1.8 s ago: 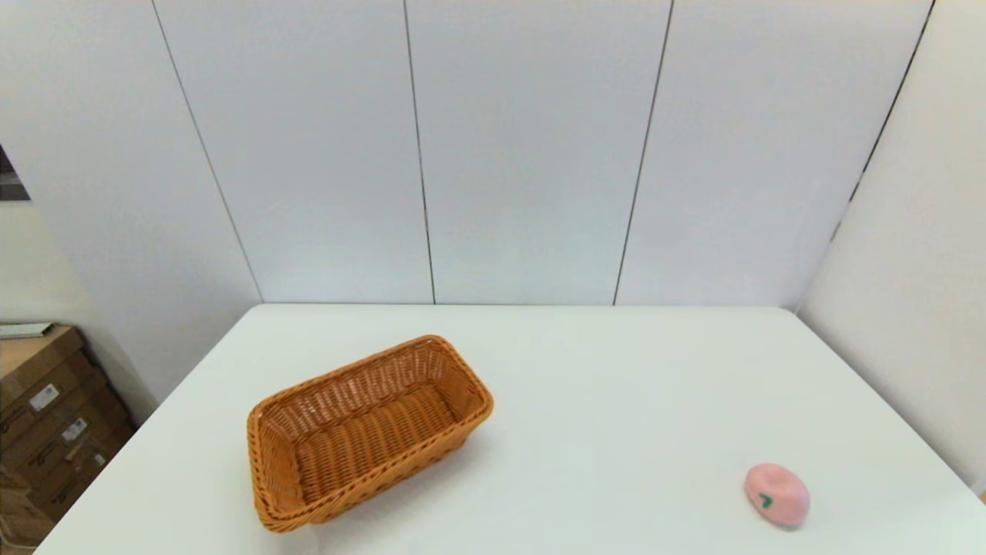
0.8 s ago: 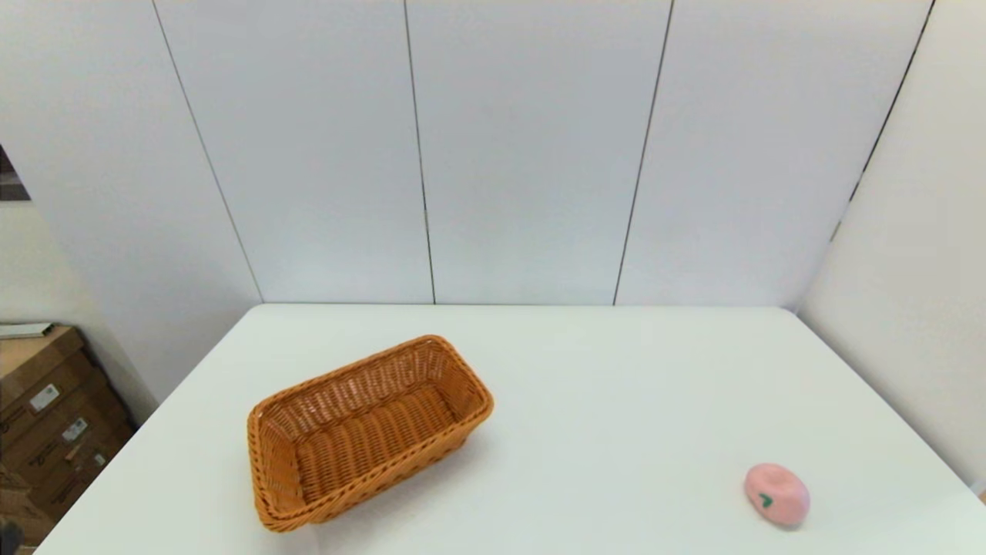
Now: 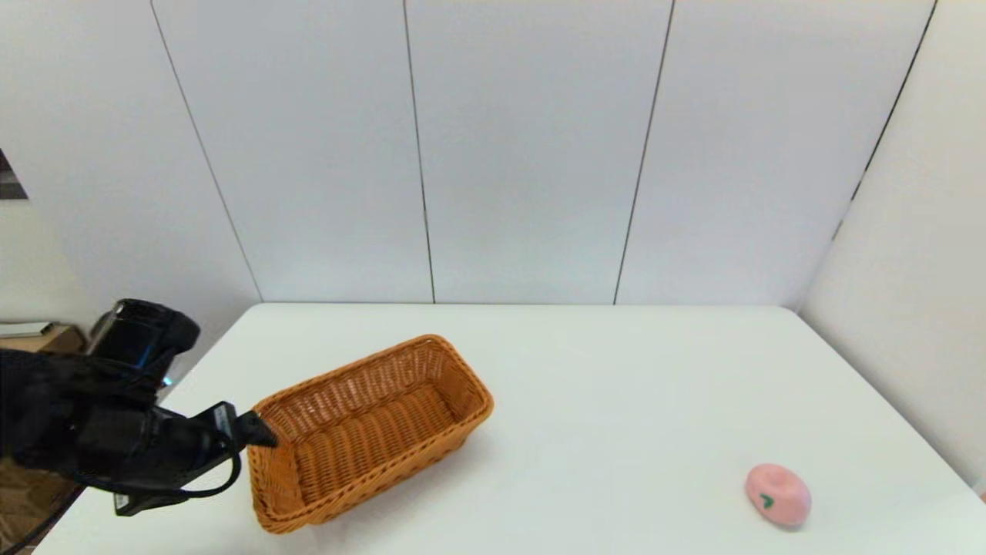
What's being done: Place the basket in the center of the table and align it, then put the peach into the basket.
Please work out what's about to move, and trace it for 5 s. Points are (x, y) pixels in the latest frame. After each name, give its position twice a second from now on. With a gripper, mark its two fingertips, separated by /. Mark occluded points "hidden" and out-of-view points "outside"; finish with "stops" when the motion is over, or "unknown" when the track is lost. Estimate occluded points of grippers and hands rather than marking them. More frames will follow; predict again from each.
brown wicker basket: (370, 433) (370, 433) (378, 428) (389, 418) (461, 403) (527, 403) (546, 434) (556, 451) stops
left gripper: (277, 442)/(214, 441) (316, 451)/(248, 460) (323, 459)/(288, 467) (317, 451)/(304, 456) (375, 428)/(363, 432) (432, 420)/(420, 424) (451, 442)/(439, 447) (461, 453)/(449, 458) (463, 452)/(450, 457) (464, 451)/(451, 455) (470, 449)/(438, 454)

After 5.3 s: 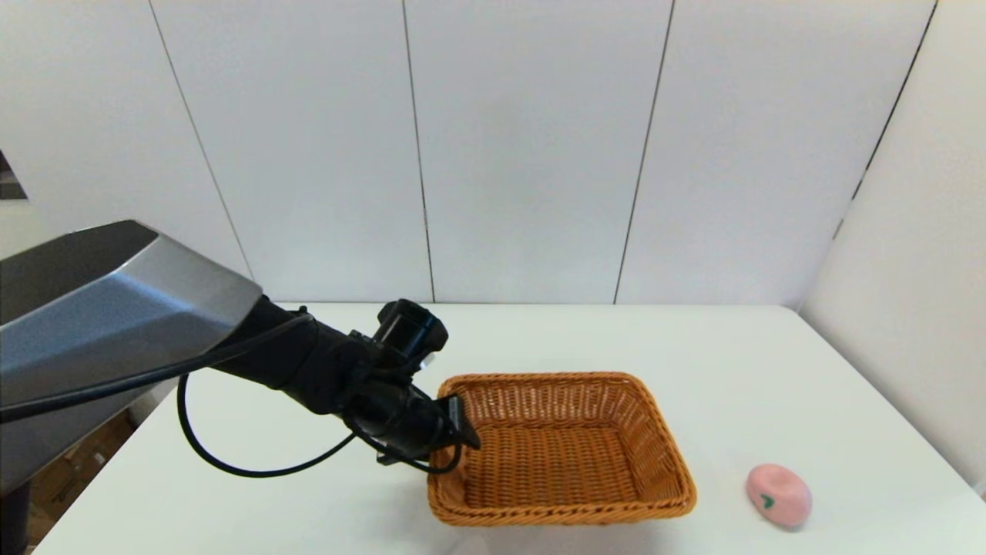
pink peach: (778, 495) (778, 495) (778, 495) (778, 495) (778, 495) (778, 495) (778, 495) (778, 495) (778, 495) (780, 495) (778, 467)
left gripper: (479, 446)/(419, 450) (449, 359)/(381, 362) (203, 287)/(114, 299) outside outside outside outside outside outside outside outside
right gripper: outside outside outside outside outside outside outside outside (755, 494)/(811, 465) (766, 498)/(810, 471) (772, 468)/(803, 450)

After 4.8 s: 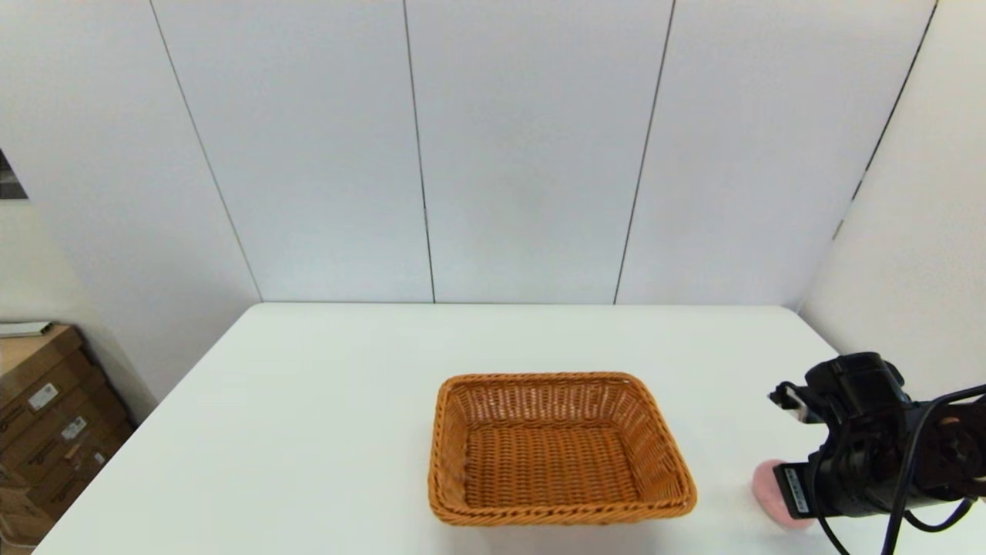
pink peach: (784, 495) (770, 424) (687, 430) (599, 442) (592, 419) (590, 394) (590, 434) (597, 470) (606, 478) stops
right gripper: (775, 498)/(806, 476) (768, 424)/(799, 410) (687, 432)/(715, 417) (600, 445)/(627, 429) (592, 421)/(619, 407) (589, 395)/(617, 381) (577, 405)/(621, 384) (592, 385)/(652, 364) (709, 333)/(792, 315) outside outside

